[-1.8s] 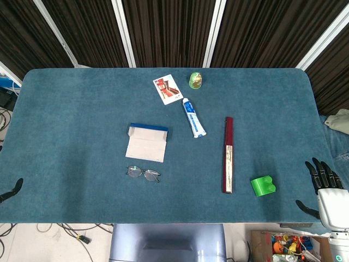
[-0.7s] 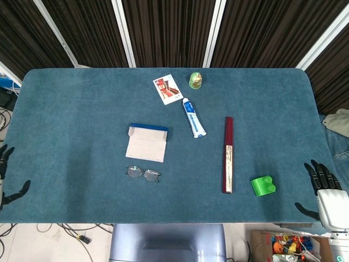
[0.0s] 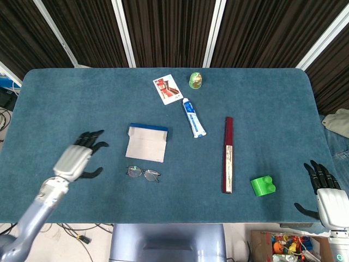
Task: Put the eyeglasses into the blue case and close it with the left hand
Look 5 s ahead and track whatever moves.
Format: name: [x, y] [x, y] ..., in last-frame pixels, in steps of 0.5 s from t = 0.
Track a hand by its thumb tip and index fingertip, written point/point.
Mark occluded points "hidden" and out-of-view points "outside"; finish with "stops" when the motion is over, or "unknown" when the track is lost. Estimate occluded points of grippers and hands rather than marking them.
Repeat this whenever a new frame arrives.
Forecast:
left robot hand: [102, 168]/[109, 145] [127, 172]/[132, 159] [138, 173]/[141, 165] [142, 174]/[144, 168] stops

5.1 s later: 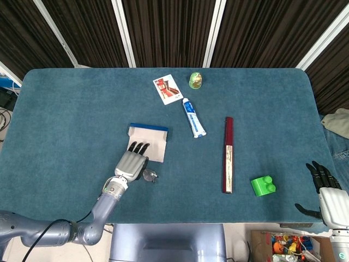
wire-rimmed eyeglasses: [141, 172] [144, 164] [144, 152] [145, 143] [146, 140] stops
left robot hand: [142, 172]/[143, 170] [144, 164]/[145, 161] [143, 151]/[145, 148] [144, 142]/[145, 139] [146, 139]/[147, 136] [147, 138]/[149, 135] [148, 139]/[151, 128] [150, 139]/[153, 123] [145, 150]/[150, 129] [143, 158]/[149, 135] [143, 159]/[149, 136]

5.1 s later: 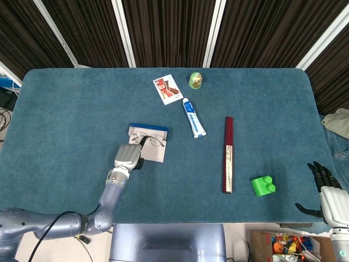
left robot hand: [143, 159]/[149, 136] [145, 159]/[150, 137] [145, 158]/[150, 137] [145, 158]/[150, 136] [143, 157]/[149, 134] [144, 153]/[148, 132] [144, 151]/[148, 129] [146, 154]/[151, 132] [140, 161]/[148, 134] [136, 163]/[146, 136] [140, 163]/[152, 137]

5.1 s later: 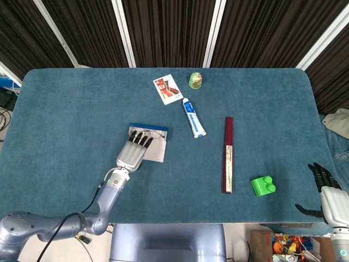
wire-rimmed eyeglasses: [148, 133] [148, 133] [149, 133] [149, 131] [151, 128] [152, 123] [152, 123] [152, 123] [151, 125] [147, 130] [140, 137]
blue glasses case: [147, 142] [147, 142] [147, 142] [148, 140] [149, 135] [151, 127] [151, 128] [151, 127] [150, 129] [146, 132] [139, 139]
left robot hand: [141, 163]/[153, 138] [142, 160]/[155, 136] [142, 159]/[156, 134] [142, 156]/[156, 132] [143, 150]/[155, 129] [145, 141]/[154, 124] [145, 143]/[153, 127] [143, 142]/[151, 128] [140, 142]/[147, 128] [133, 142]/[139, 129] [126, 149]/[132, 135]

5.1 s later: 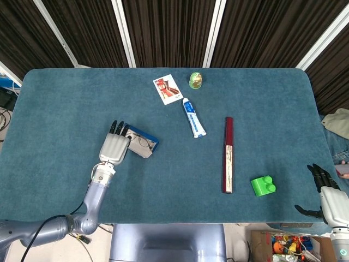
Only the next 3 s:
left robot hand: [124, 150]/[130, 136] [132, 141]/[137, 131] [134, 137]/[139, 125] [136, 134]/[140, 122] [137, 133]/[140, 119] [137, 133]/[142, 111] [126, 142]/[132, 114]

